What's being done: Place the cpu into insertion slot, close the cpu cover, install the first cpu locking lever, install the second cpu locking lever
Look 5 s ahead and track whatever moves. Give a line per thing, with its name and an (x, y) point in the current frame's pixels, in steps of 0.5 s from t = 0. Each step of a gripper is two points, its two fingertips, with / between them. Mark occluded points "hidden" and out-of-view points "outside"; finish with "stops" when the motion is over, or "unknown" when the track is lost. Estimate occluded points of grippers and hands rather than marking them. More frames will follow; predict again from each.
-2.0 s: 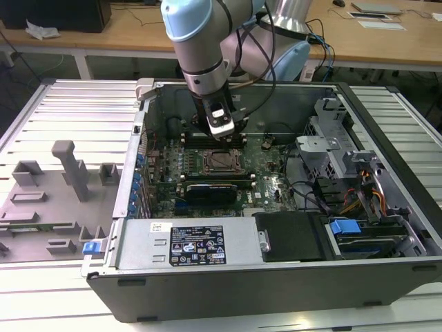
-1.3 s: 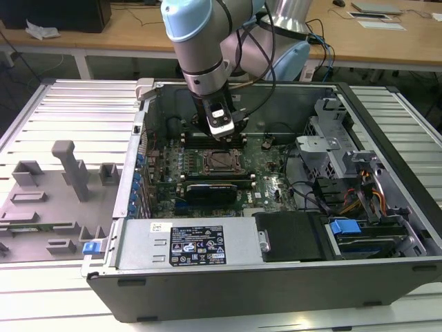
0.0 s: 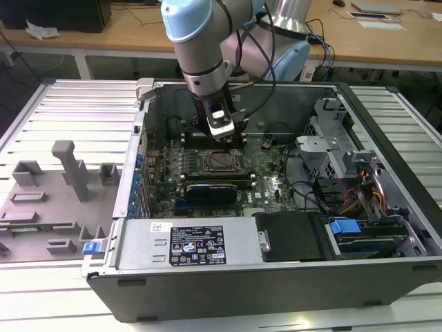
gripper: (227, 148)/(227, 148) (227, 148)/(227, 148) (228, 147)/(227, 147) (228, 144)/(228, 144) (228, 139)/(228, 139) (228, 139)/(228, 139) (222, 141)/(221, 141) (221, 142)/(221, 142) (220, 146)/(220, 146) (221, 152)/(220, 152) (219, 158)/(219, 158)

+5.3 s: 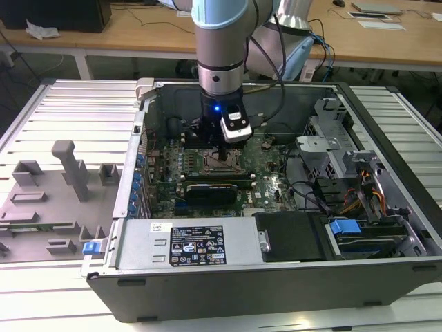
gripper: (223, 158)/(222, 158) (224, 156)/(224, 156) (225, 149)/(224, 149) (225, 148)/(224, 148) (225, 148)/(224, 148) (225, 148)/(224, 148) (225, 151)/(225, 151) (225, 156)/(225, 156) (225, 157)/(225, 157) (224, 159)/(224, 159) (221, 160)/(221, 160)

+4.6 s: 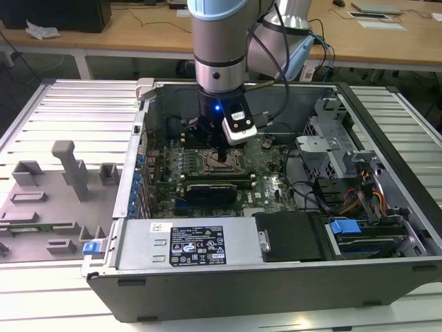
metal cpu locking lever: (222, 163) (222, 164) (221, 165) (221, 166) (221, 167) (221, 169) stops
gripper: (223, 159)/(223, 159) (221, 161)/(221, 161) (220, 163)/(220, 163) (219, 163)/(218, 163) (216, 165)/(216, 165) (214, 167)/(214, 167) (213, 169)/(213, 169) (208, 169)/(208, 169) (204, 171)/(204, 171) stops

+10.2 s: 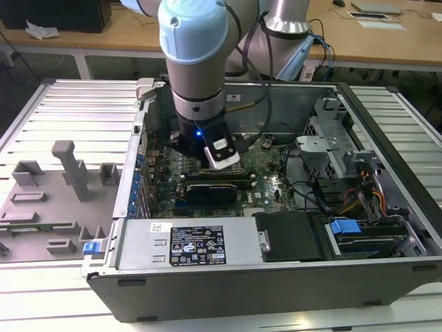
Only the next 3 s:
gripper: (205, 165)/(205, 165) (214, 165)/(214, 165) (223, 165)/(223, 165) (225, 159)/(225, 159) (225, 157)/(225, 157) (225, 154)/(225, 154) (225, 153)/(225, 153)

